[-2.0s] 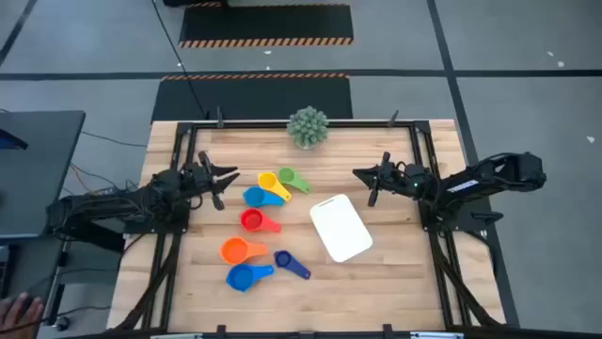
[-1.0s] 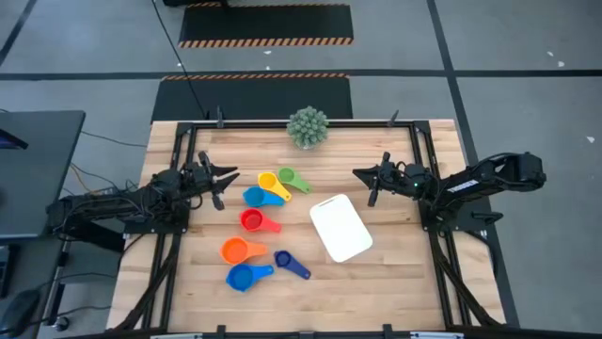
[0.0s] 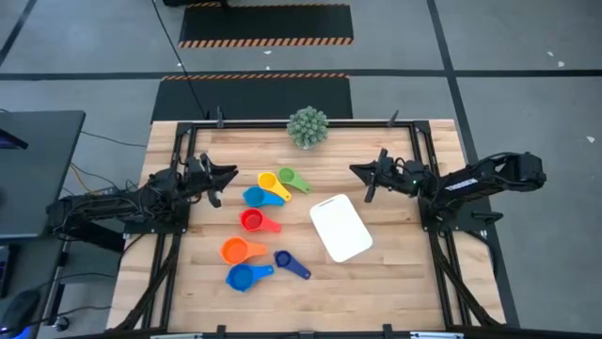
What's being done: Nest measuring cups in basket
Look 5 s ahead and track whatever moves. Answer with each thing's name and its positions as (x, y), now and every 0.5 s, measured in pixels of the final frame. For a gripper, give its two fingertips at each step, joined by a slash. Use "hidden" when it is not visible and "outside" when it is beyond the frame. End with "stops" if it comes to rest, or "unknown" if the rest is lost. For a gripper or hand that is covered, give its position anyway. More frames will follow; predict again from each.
robot's left gripper: (237, 167)/(239, 171) (240, 185)/(240, 190) (244, 190)/(242, 202) (247, 203)/(244, 216) (246, 214)/(242, 227) (247, 221)/(245, 233) (256, 237)/(253, 249) (260, 248)/(259, 261) (262, 245)/(262, 258) (261, 263)/(261, 277) (260, 268)/(261, 285)
robot's right gripper: (349, 166)/(349, 165) (343, 168)/(343, 167) (329, 177)/(329, 176) (315, 191)/(315, 189) (297, 207)/(297, 201) (288, 217)/(289, 208) (294, 219)/(296, 210) (296, 225)/(297, 217) (298, 232)/(299, 224) stops

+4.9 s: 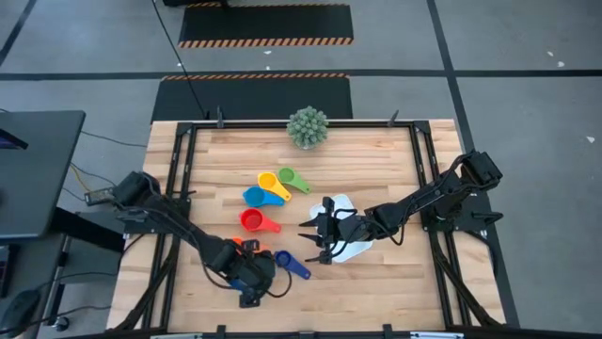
robot's left gripper: (261, 270)/(262, 285) (259, 263)/(262, 280) (256, 266)/(260, 282) (255, 272)/(257, 283) (259, 273)/(260, 285) (267, 271)/(267, 282) (272, 268)/(270, 282) (270, 268)/(269, 285) (268, 271)/(268, 288) (275, 275)/(275, 293) (272, 275)/(272, 292)

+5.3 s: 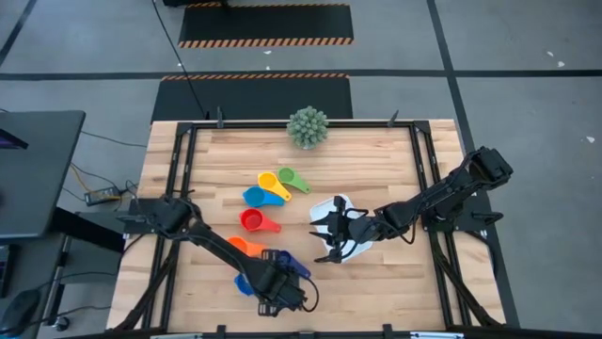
robot's left gripper: (272, 275)/(271, 291) (269, 275)/(269, 286) (268, 275)/(267, 286) (274, 273)/(273, 284) (288, 278)/(287, 288) (292, 277)/(290, 292) (281, 273)/(279, 289) (268, 274)/(265, 294) (267, 268)/(265, 296) (258, 270)/(254, 297) (259, 277)/(260, 305)
robot's right gripper: (309, 232)/(310, 224) (309, 232)/(310, 224) (309, 233)/(310, 224) (309, 234)/(310, 225) (310, 240)/(311, 231) (311, 242)/(311, 234) (310, 243)/(311, 234) (310, 243)/(310, 234) (311, 246)/(311, 238) stops

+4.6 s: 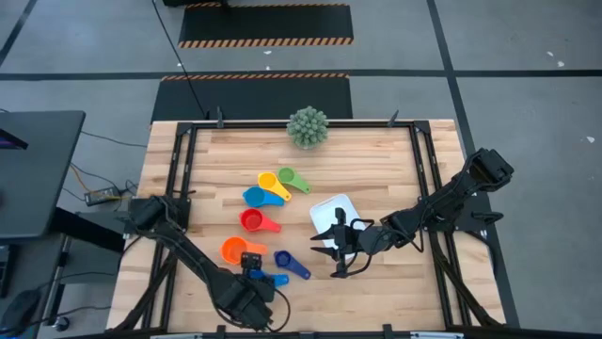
robot's left gripper: (256, 268)/(252, 295) (256, 274)/(259, 302) (255, 267)/(259, 294) (260, 261)/(260, 286) (258, 267)/(258, 281) (260, 270)/(260, 275) (261, 271)/(261, 272) (260, 269)/(260, 269) (259, 271)/(259, 271) stops

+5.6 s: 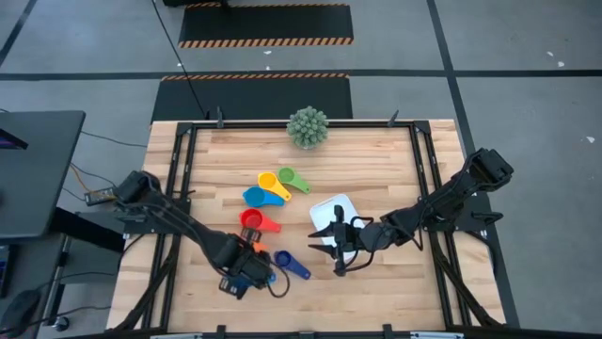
large blue measuring cup: (250, 277) (240, 263) (236, 254) stops
orange measuring cup: (242, 250) hidden hidden (239, 259) (238, 260) (236, 261) (236, 263) (236, 266) (234, 270) stops
robot's left gripper: (247, 262)/(247, 262) (240, 247)/(240, 247) (237, 238)/(237, 239) (238, 240)/(235, 244) (257, 241)/(254, 250) (263, 237)/(262, 246) (261, 250)/(258, 258) (254, 271)/(250, 280) (239, 286)/(237, 297) (231, 288)/(232, 298) (233, 280)/(235, 289)
robot's right gripper: (308, 245)/(308, 236) (307, 241)/(307, 232) (306, 240)/(307, 232) (306, 240)/(307, 231) (306, 239)/(307, 230) (307, 239)/(307, 231) (304, 249)/(304, 241) (304, 265)/(304, 255) (285, 276)/(285, 267) (262, 271)/(263, 262) (260, 254)/(261, 246)

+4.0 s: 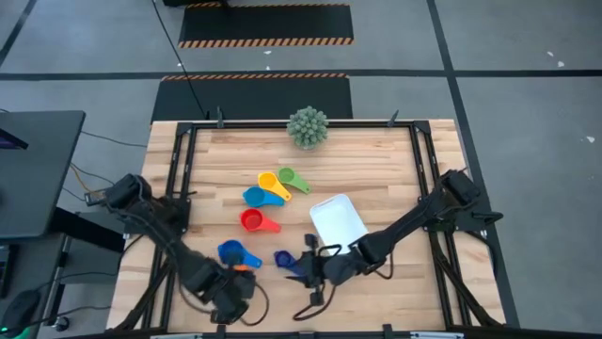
robot's left gripper: (239, 286)/(237, 297) (231, 288)/(232, 298) (233, 280)/(235, 289) (246, 269)/(248, 278) (250, 270)/(252, 278) (241, 265)/(243, 274) (229, 240)/(231, 249) (228, 236)/(229, 245) (225, 225)/(225, 234) (225, 214)/(227, 222) (229, 212)/(230, 221)
robot's right gripper: (285, 276)/(285, 267) (262, 271)/(263, 262) (260, 254)/(261, 246) (259, 252)/(260, 244) (262, 255)/(263, 247) (264, 245)/(265, 237) (263, 242)/(264, 234) (265, 238)/(265, 229) (273, 226)/(274, 215) (261, 256)/(260, 243) (254, 267)/(253, 253)

